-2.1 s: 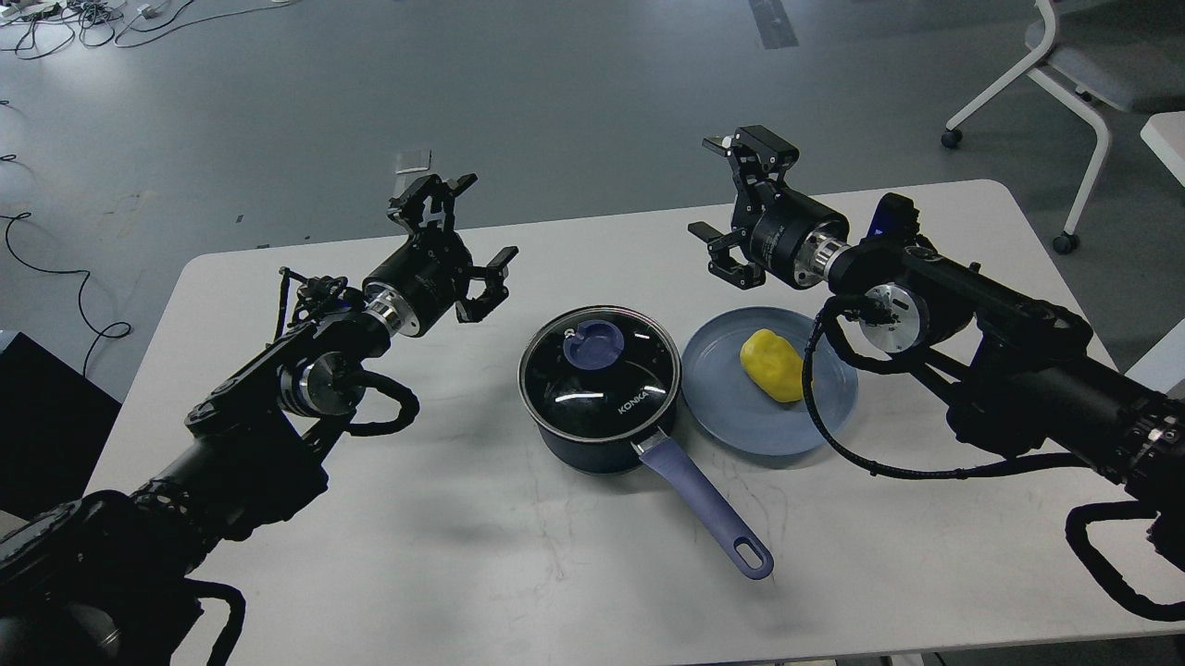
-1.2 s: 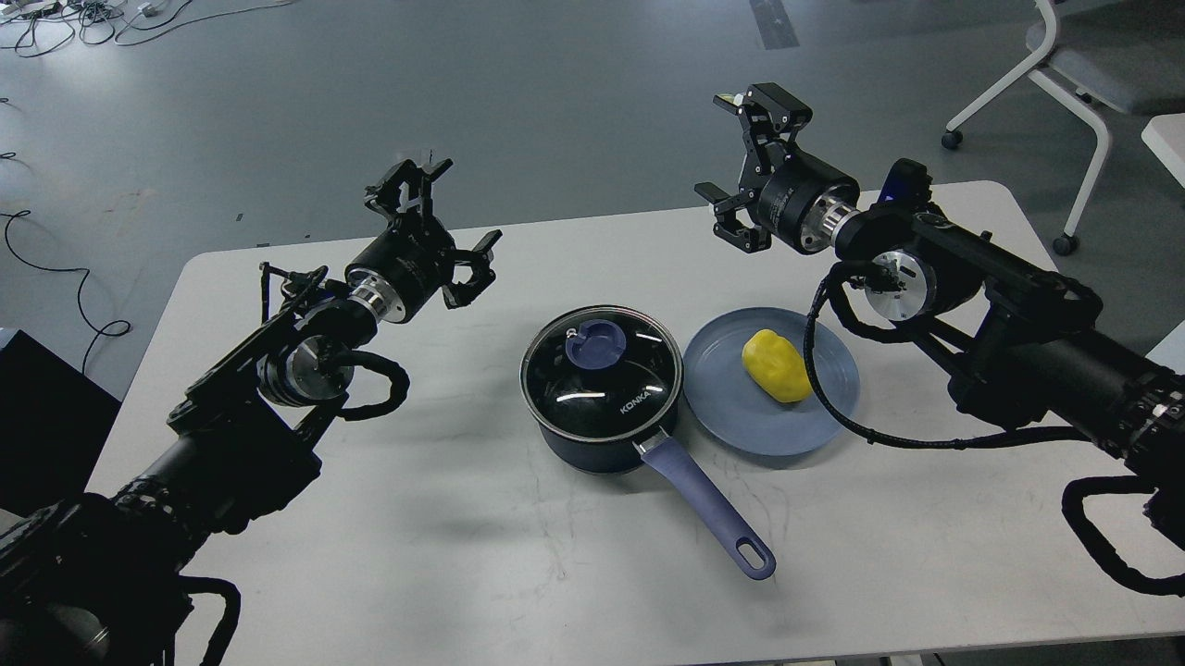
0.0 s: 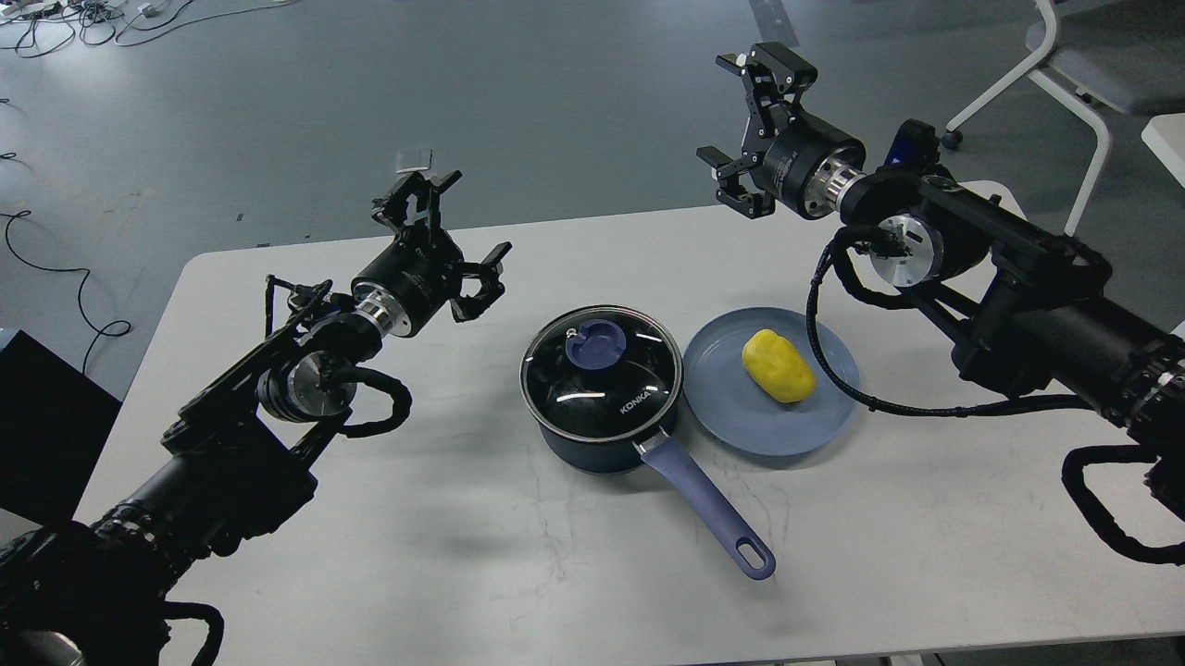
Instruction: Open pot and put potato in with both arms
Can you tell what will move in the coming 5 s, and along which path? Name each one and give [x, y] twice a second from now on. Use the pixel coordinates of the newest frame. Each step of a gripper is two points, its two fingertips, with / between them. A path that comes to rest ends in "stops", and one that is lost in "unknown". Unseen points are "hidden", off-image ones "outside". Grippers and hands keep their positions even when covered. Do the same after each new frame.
glass lid with blue knob: [600, 372] [600, 372] [600, 372] [600, 372] [602, 372] [605, 372] [605, 372] [606, 372] [607, 375] [608, 370] [548, 344]
robot's left gripper: [457, 173]/[505, 237] [361, 41]/[413, 117] [533, 65]/[488, 92] [646, 286]/[589, 232] [679, 332]/[626, 275] [664, 360]/[613, 299] [650, 377]/[600, 319] [647, 389]/[599, 331] [648, 376]/[611, 334] [630, 354]/[618, 341] [634, 296]/[621, 284]
robot's right gripper: [715, 58]/[696, 144] [746, 57]/[725, 142] [815, 70]/[783, 152] [838, 68]/[801, 149] [846, 92]/[808, 170] [849, 105]/[812, 182] [850, 111]/[813, 187] [852, 113]/[815, 189] stops

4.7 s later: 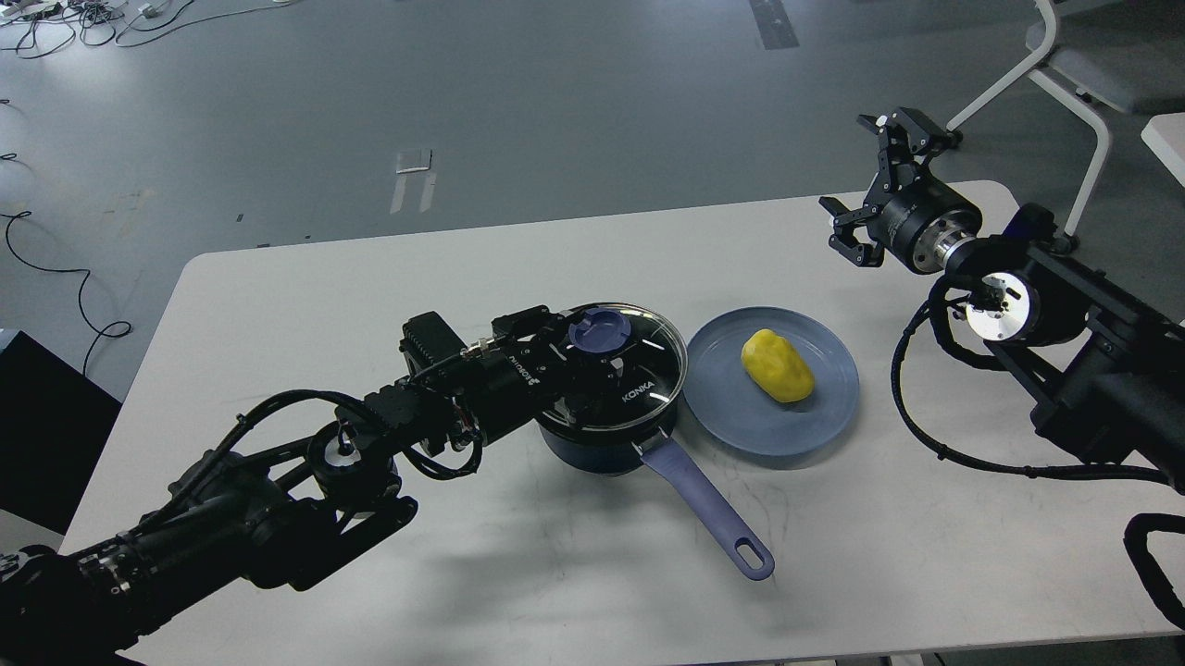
glass lid with blue knob: [609, 364] [488, 325] [399, 365] [382, 404] stops
yellow potato: [778, 366] [778, 366] [778, 366] [778, 366] [778, 366] [778, 366] [778, 366] [778, 366] [770, 365] [736, 310] [638, 315]
robot's left gripper: [636, 345]/[623, 332] [551, 257]/[538, 245] [392, 380]/[378, 371] [392, 379]/[376, 373] [419, 396]/[364, 377] [392, 313]/[340, 317] [293, 99]/[305, 167] [416, 127]/[446, 205] [416, 133]/[447, 210] [410, 146]/[440, 221] [398, 146]/[428, 222]
robot's right gripper: [857, 117]/[820, 192] [856, 116]/[819, 191] [849, 118]/[813, 193] [851, 123]/[816, 198] [852, 126]/[817, 201] [846, 133]/[814, 208] [765, 185]/[795, 224] [741, 342]/[787, 326] [736, 380]/[768, 363] [729, 357]/[744, 348] [563, 338]/[586, 316]

